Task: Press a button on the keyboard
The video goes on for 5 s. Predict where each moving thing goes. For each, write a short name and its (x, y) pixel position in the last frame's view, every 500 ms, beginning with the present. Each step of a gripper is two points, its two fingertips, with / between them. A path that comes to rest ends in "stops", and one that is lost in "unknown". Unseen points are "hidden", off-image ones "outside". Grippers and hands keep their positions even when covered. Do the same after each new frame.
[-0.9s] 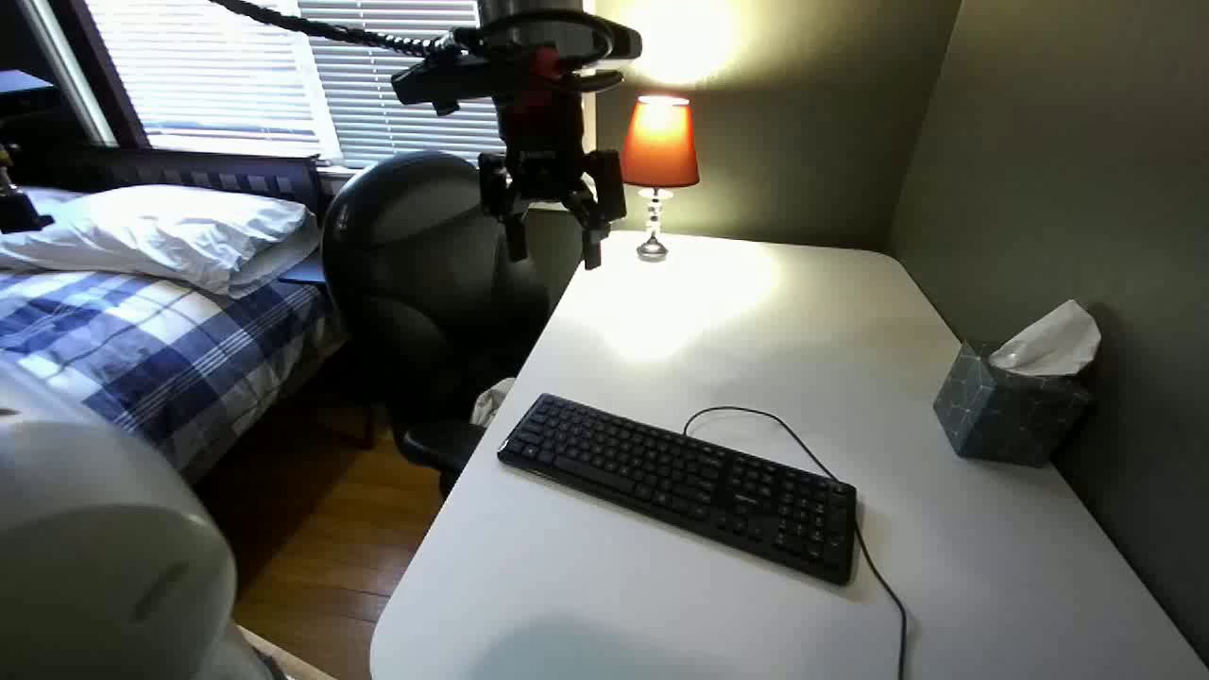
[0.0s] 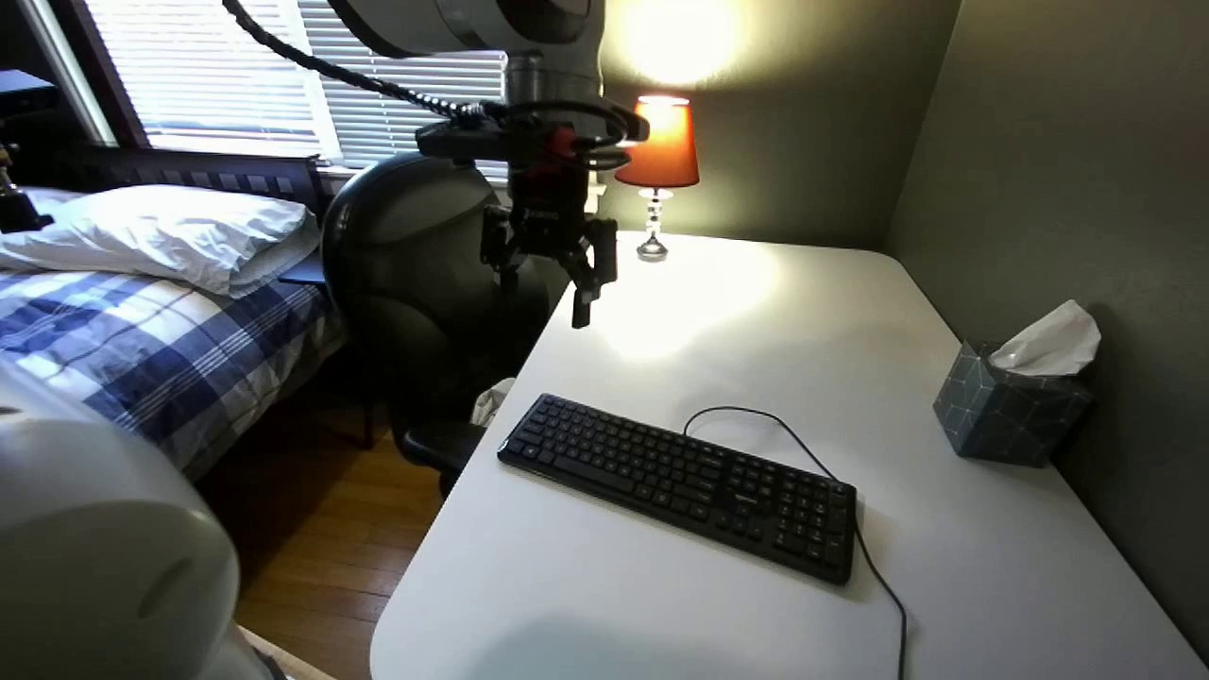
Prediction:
gripper: (582, 326)/(514, 311) (562, 397)/(501, 372) (576, 423)/(519, 399) (575, 436)/(536, 420) (562, 436)/(556, 433) (560, 443)/(560, 443) stops

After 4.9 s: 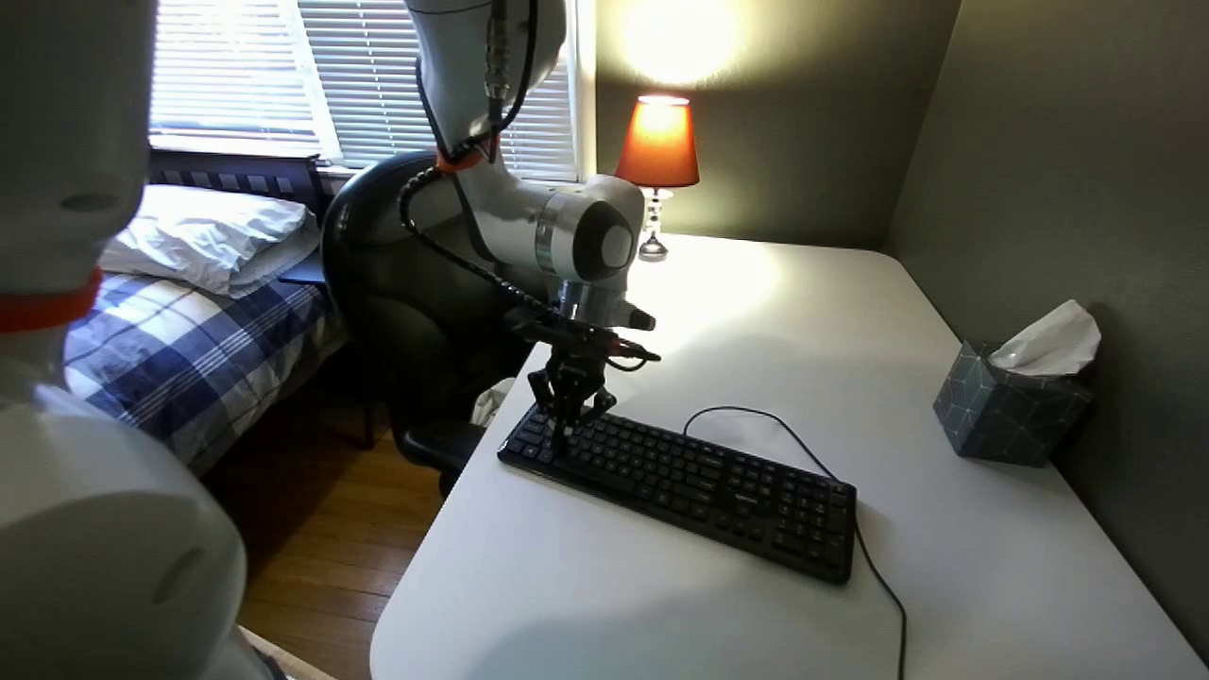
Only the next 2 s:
gripper: (560, 449)/(559, 449) (561, 447)/(560, 447) (565, 431)/(557, 428) (583, 408)/(542, 393) (592, 380)/(536, 361)

